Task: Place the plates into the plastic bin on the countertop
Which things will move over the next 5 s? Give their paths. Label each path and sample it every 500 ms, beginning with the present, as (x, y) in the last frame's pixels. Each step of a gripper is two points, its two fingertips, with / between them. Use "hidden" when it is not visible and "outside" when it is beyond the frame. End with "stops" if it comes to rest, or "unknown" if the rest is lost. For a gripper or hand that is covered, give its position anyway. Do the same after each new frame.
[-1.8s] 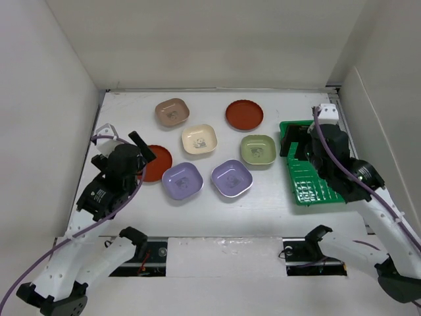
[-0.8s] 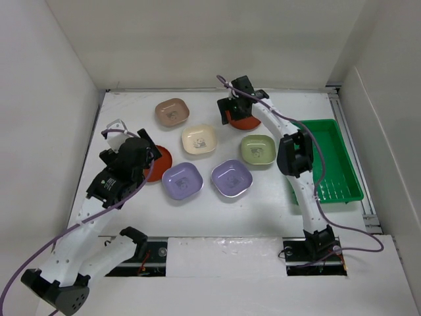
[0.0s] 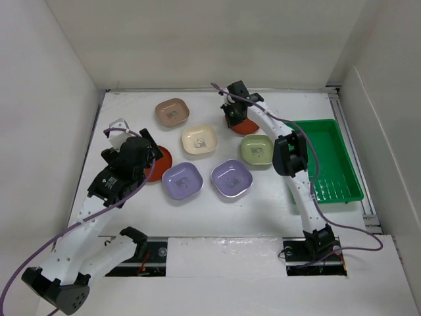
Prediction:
red round plate: (243, 119) (252, 103) (298, 120) (314, 137) (305, 146) stops
red round plate: (153, 163) (153, 163) (153, 163) (153, 163) (153, 163) (153, 163) (153, 163) (144, 163) (139, 138) (151, 133) (168, 141)
robot's left gripper: (128, 159)/(153, 146) (128, 159)/(153, 146) (129, 157)/(154, 145) (130, 157)/(155, 145) (129, 159)/(154, 147) (113, 169)/(132, 151) (130, 193)/(142, 177) (127, 179)/(128, 178) (117, 143)/(118, 142) (138, 146)/(138, 146) (142, 145)/(143, 145)
robot's right gripper: (229, 127)/(229, 127) (227, 103)/(227, 103) (297, 120)/(297, 120) (298, 128)/(299, 128) (274, 120)/(295, 122) (211, 144)/(231, 137) (221, 149)/(241, 139) (228, 152)/(246, 140) (206, 148)/(222, 137) (180, 121)/(196, 113) (186, 134)/(186, 134)

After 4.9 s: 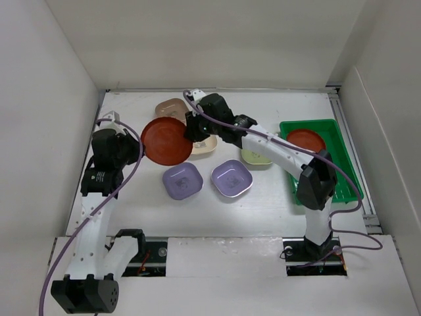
red round plate: (167, 141) (194, 134) (282, 112) (313, 131) (306, 145) stops
green square plate: (258, 149) (258, 149) (258, 149) (258, 149) (258, 149) (258, 149) (258, 149) (258, 145) (264, 127) (287, 121) (312, 138)
robot's left gripper: (143, 145)/(143, 145) (128, 150)/(150, 138) (122, 153)/(144, 139) stops
robot's right gripper: (184, 136)/(187, 134) (203, 130)/(203, 130) (321, 128)/(321, 128) (329, 141)/(331, 143) (303, 123)/(322, 134) (247, 140)/(264, 140) (234, 141)/(249, 140) (237, 146)/(246, 146) (243, 126)/(243, 126) (282, 95)/(282, 95) (297, 127)/(297, 127)

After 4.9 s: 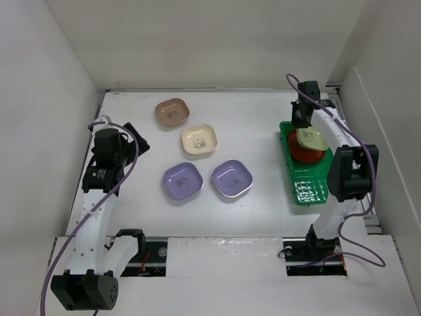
green square plate: (313, 137) (306, 143) stops
cream square plate: (199, 139) (199, 139) (199, 139) (201, 141) (246, 137) (308, 128) (309, 142) stops
purple square plate: (232, 178) (232, 178) (232, 178) (232, 178) (232, 178) (232, 178) (232, 178) (232, 178) (232, 178) (234, 166) (296, 131)
robot's right gripper: (297, 127)/(297, 127) (274, 126)/(293, 125) (217, 130)/(231, 125) (218, 141)/(218, 141) (277, 129)/(277, 129) (325, 137)/(325, 137) (299, 126)/(320, 131) (233, 166)/(249, 159) (239, 171)/(253, 165) (251, 161)/(251, 161) (319, 131)/(319, 131)

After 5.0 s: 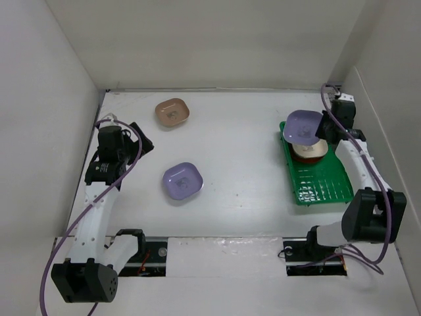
purple square plate: (303, 128) (309, 142) stops
purple square plate: (182, 181) (182, 181) (182, 181) (183, 181) (188, 179) (264, 135) (317, 128) (310, 140) stops
brown square plate: (172, 112) (172, 112) (172, 112) (172, 112) (172, 112) (172, 112) (172, 112) (172, 112) (172, 112) (172, 112) (183, 118)
robot's left gripper: (129, 155)/(150, 142) (129, 155)/(150, 142) (129, 155)/(150, 142) (124, 156)/(146, 142) (125, 156)/(146, 142) (126, 156)/(147, 142) (127, 156)/(148, 142) (128, 156)/(149, 142) (141, 138)/(158, 123) (152, 129)/(167, 117) (162, 122)/(163, 121)
robot's right gripper: (321, 131)/(321, 131) (310, 130)/(331, 137) (239, 145)/(259, 138) (198, 181)/(213, 172) (199, 173)/(199, 173) (291, 132)/(291, 132) (333, 135)/(333, 135) (303, 123)/(325, 129) (255, 145)/(274, 139) (246, 164)/(263, 155) (244, 167)/(260, 156)

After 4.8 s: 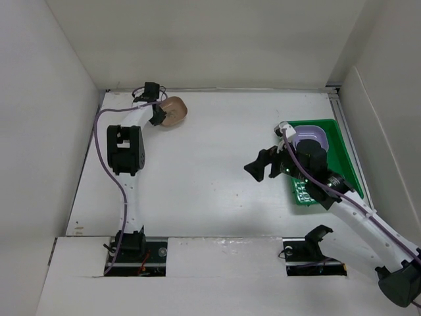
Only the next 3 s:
brown square plate: (171, 111) (202, 130) (223, 158) (229, 156) (274, 136) (307, 134) (309, 140)
robot's left gripper: (160, 123)/(161, 122) (180, 137)/(181, 136) (207, 167)/(208, 167) (202, 164)/(208, 163) (178, 162)/(204, 157) (176, 165)/(203, 160) (175, 165)/(201, 160)
robot's right gripper: (244, 166)/(260, 156) (243, 164)/(260, 155) (236, 159)/(253, 153) (235, 156)/(235, 156) (283, 135)/(283, 135) (323, 141)/(324, 141) (305, 118)/(327, 124)

